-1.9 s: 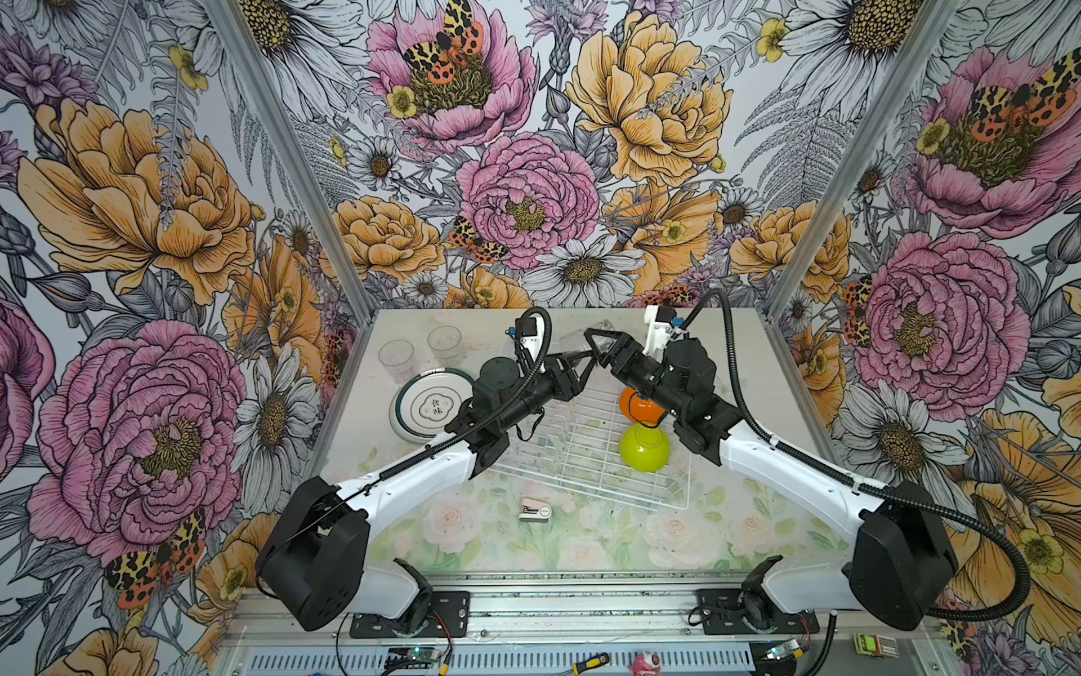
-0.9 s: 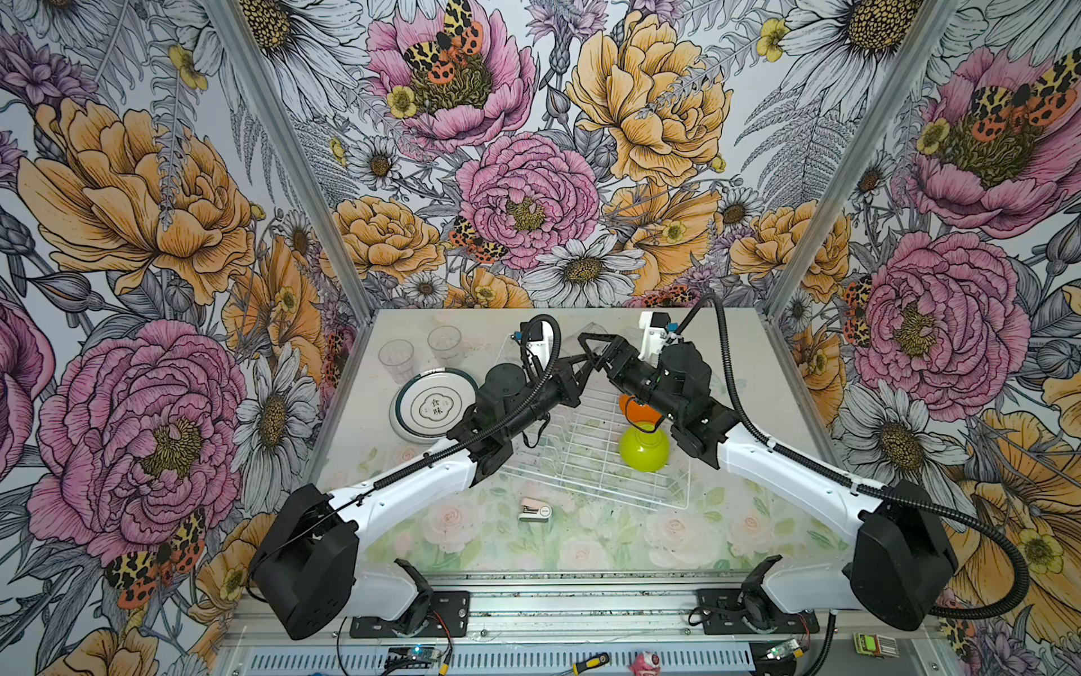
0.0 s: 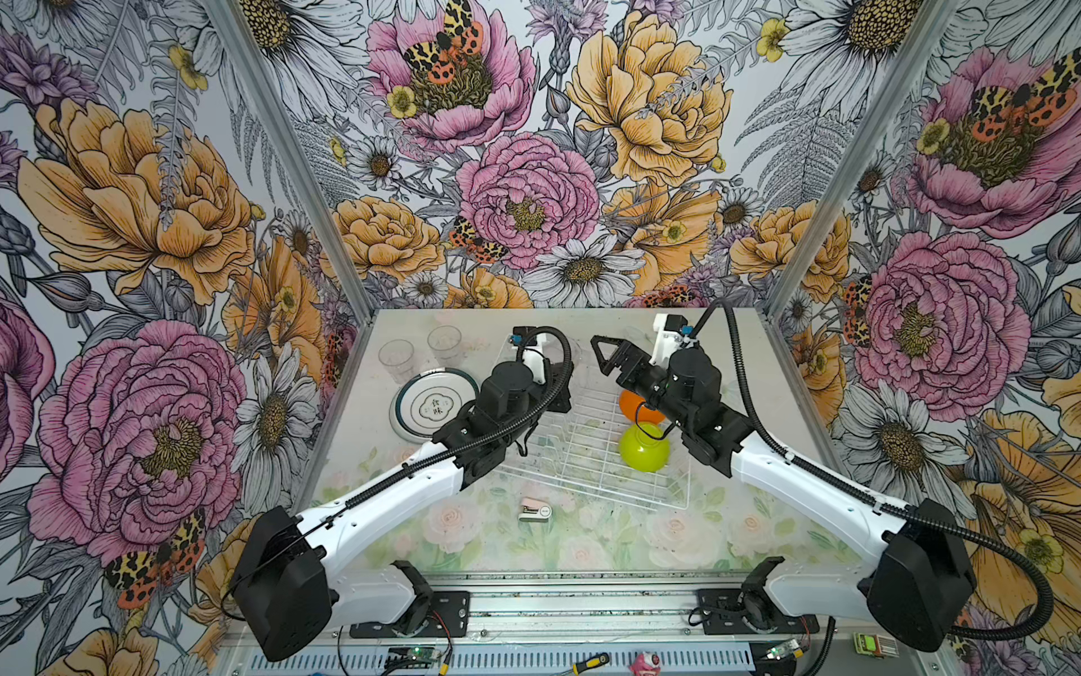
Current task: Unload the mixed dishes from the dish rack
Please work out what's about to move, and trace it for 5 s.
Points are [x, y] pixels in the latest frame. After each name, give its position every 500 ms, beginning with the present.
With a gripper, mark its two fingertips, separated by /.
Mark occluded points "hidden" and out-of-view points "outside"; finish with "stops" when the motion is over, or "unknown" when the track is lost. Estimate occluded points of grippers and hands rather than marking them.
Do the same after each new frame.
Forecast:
clear plastic cup: [559, 362] hidden hidden hidden hidden hidden hidden hidden [478, 353] stops
left gripper: [559, 368]/[569, 375] [489, 347]/[503, 353] [476, 344]/[491, 347] [476, 349]/[492, 349] [476, 351]/[493, 352] [480, 348]/[500, 349] [498, 339]/[516, 344] [534, 353]/[544, 368] [568, 378]/[569, 400] [606, 387]/[602, 410] [620, 390]/[614, 413]
right gripper: [593, 340]/[605, 372] [606, 355]/[616, 389] [627, 377]/[637, 411] [634, 394]/[643, 427] [635, 402]/[644, 433] [638, 409]/[646, 438] [646, 413]/[652, 442] [660, 413]/[663, 441] [670, 418]/[671, 444] [674, 433]/[674, 457] [682, 432]/[680, 455]

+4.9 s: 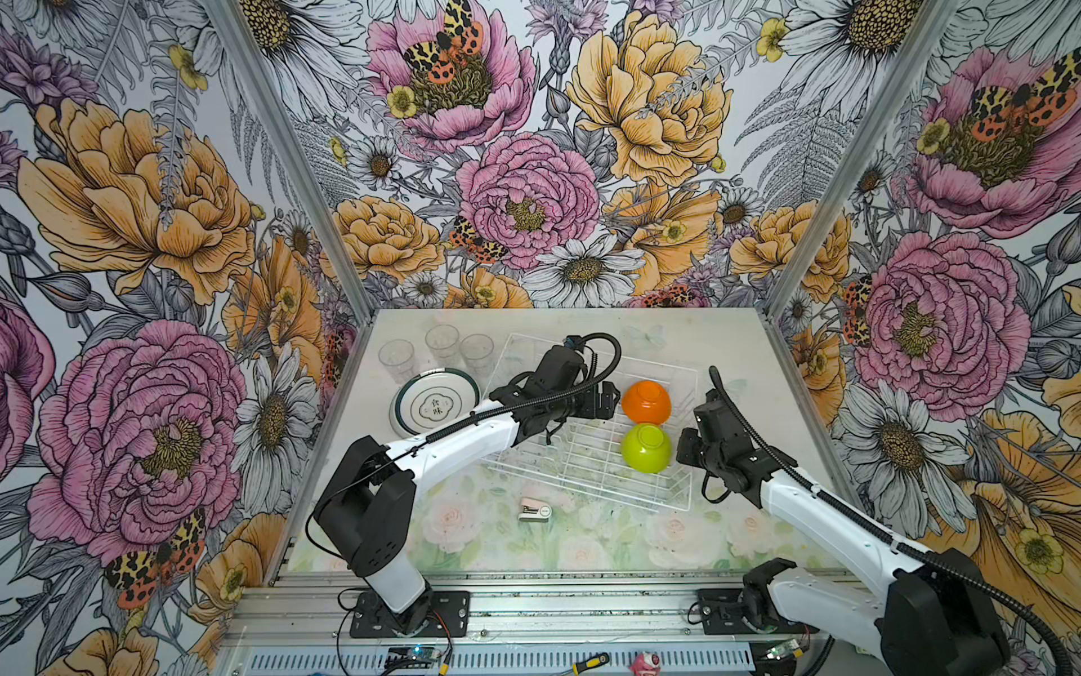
left gripper: [618, 389]/[613, 412] [625, 394]/[620, 416] [630, 399]/[625, 419] [635, 407]/[630, 426] [645, 416]/[636, 433] [652, 415]/[638, 432] [655, 413]/[638, 431] [658, 414]/[641, 433] [662, 417]/[644, 435] [670, 417]/[652, 433] [674, 415]/[662, 425]
right gripper: [682, 436]/[681, 460] [681, 416]/[679, 436] [665, 395]/[665, 417] [669, 404]/[674, 430] [672, 413]/[679, 442] [672, 418]/[679, 447] stops

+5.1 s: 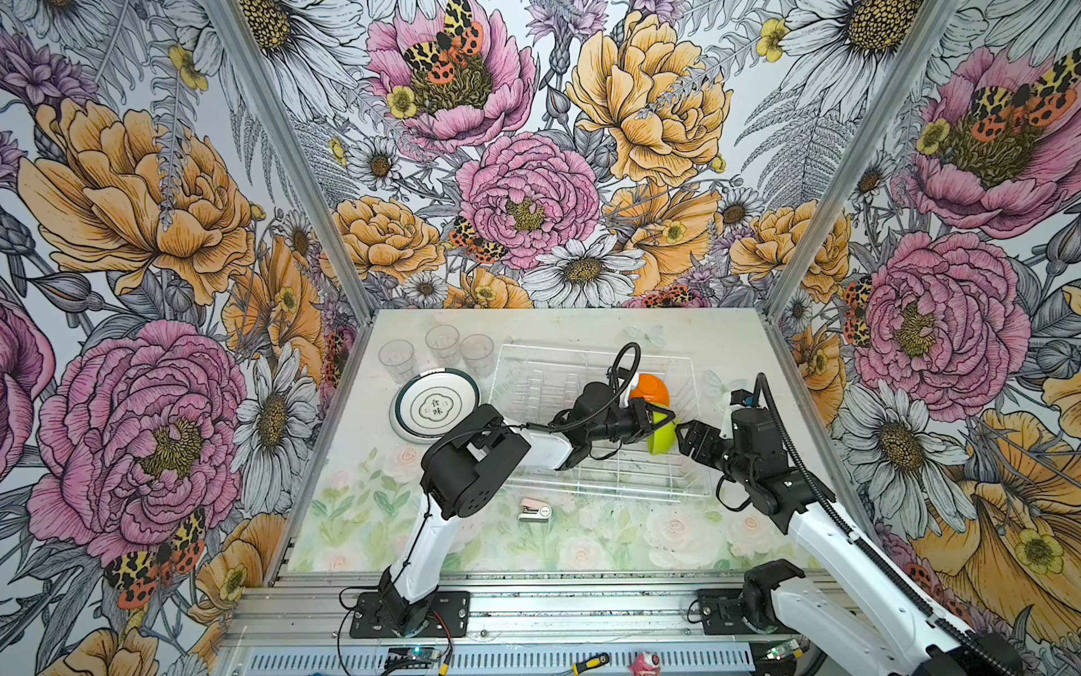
lime green bowl: [659, 433] [649, 417] [548, 422] [447, 427] [382, 434] [369, 443] [361, 447] stops
left gripper: [674, 414]/[664, 422] [669, 402]/[660, 411] [568, 407]/[559, 416] [466, 413]/[458, 421] [399, 421]/[390, 429] [390, 427]/[381, 435] [385, 428]/[375, 436] [389, 423]/[375, 435] [408, 403]/[391, 420] [479, 366]/[470, 385] [578, 359]/[574, 381]

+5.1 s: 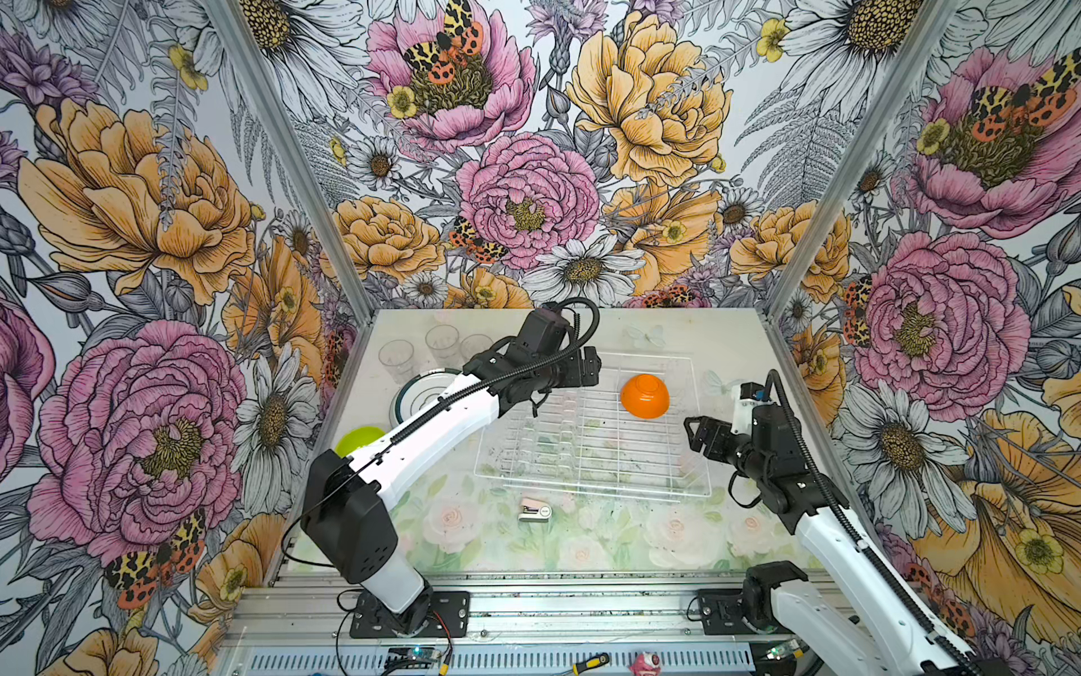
orange bowl with white inside: [645, 395] [645, 395] [645, 395] [645, 395] [645, 395] [646, 396] [647, 397] [651, 400] [655, 402] [664, 404] [673, 404]
left gripper: [598, 358]/[595, 380] [615, 365]/[611, 385] [625, 371]/[622, 391] [634, 375]/[631, 394] [644, 379]/[640, 397] [648, 377]/[642, 396] [653, 375]/[645, 394] [656, 375]/[646, 393] [658, 375]/[645, 393] [665, 375]/[646, 395] [673, 377]/[653, 397]

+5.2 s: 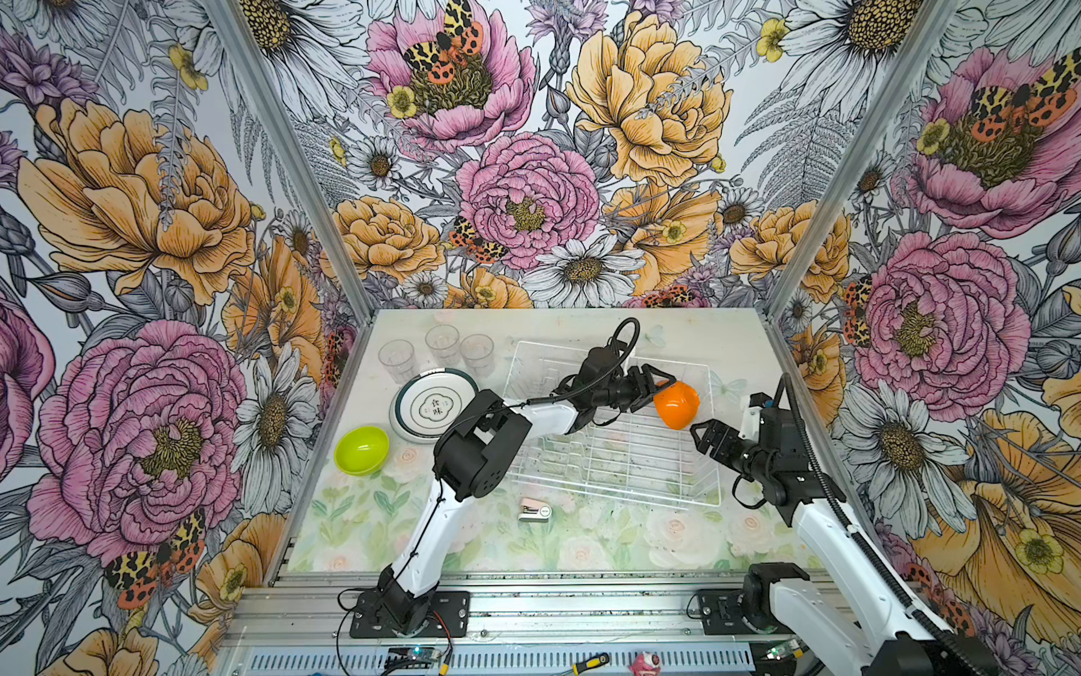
orange bowl with white inside: [676, 404] [677, 404] [668, 394] [658, 385] [644, 375] [599, 371] [511, 399] [448, 427] hidden hidden hidden
white wire dish rack: [606, 422] [606, 422] [606, 422] [606, 422] [606, 422] [607, 422] [608, 418] [606, 393] [599, 377] [590, 372] [588, 372]
left gripper: [676, 379]/[655, 399] [679, 387]/[665, 399] [675, 379]/[664, 390] [671, 371]/[662, 381] [661, 363]/[654, 371] [617, 359]/[611, 369] [529, 387]/[524, 397] [465, 415]/[459, 424] [419, 427]/[411, 435] [400, 427]/[392, 435] [394, 426]/[386, 434]
right gripper: [689, 426]/[698, 450] [691, 426]/[698, 450] [693, 425]/[699, 449] [694, 425]/[701, 448] [696, 424]/[703, 448] [700, 426]/[706, 448] [707, 429]/[710, 444] [701, 404]/[703, 415] [691, 384]/[694, 394] [674, 371]/[679, 385] [676, 379]/[683, 403]

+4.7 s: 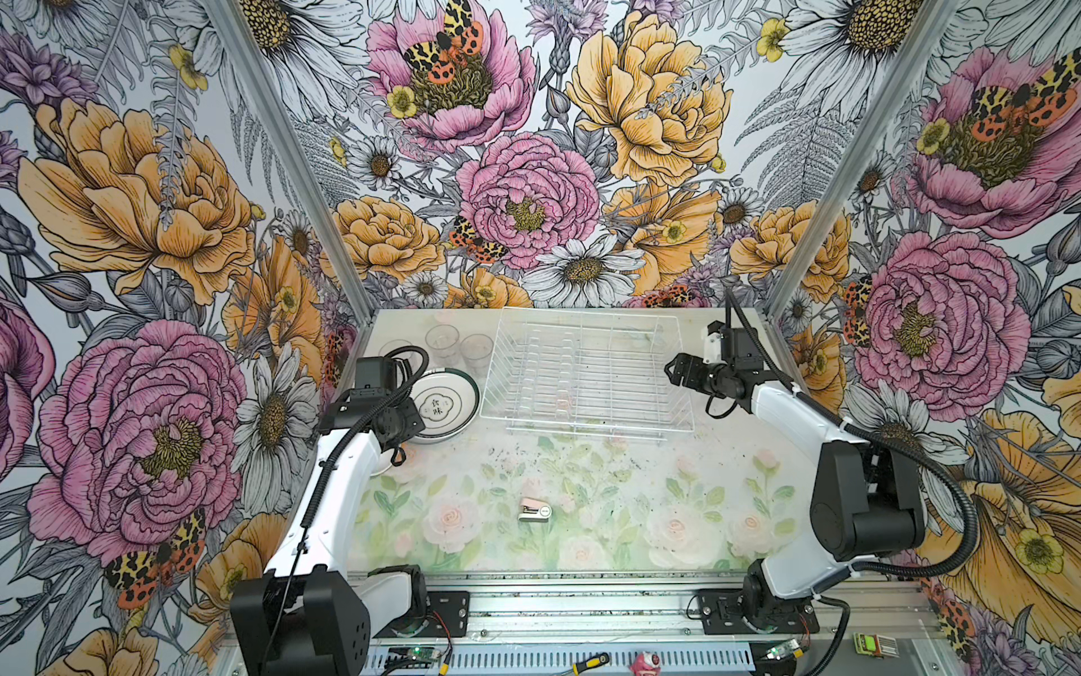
left gripper: [397, 426]/[389, 434] [393, 426]/[384, 434] [388, 428]/[379, 436] [390, 425]/[379, 435] [397, 418]/[381, 432] [416, 399]/[395, 416] [437, 385]/[463, 394] [422, 382]/[453, 382] [412, 393]/[443, 388] stops
right gripper: [665, 367]/[672, 384] [684, 386]/[691, 416] [689, 397]/[698, 432] [689, 399]/[697, 436] [688, 400]/[696, 436] [694, 399]/[699, 434] [723, 411]/[713, 443] [743, 402]/[726, 434] [736, 409]/[721, 437] [730, 400]/[715, 427] [725, 389]/[711, 416]

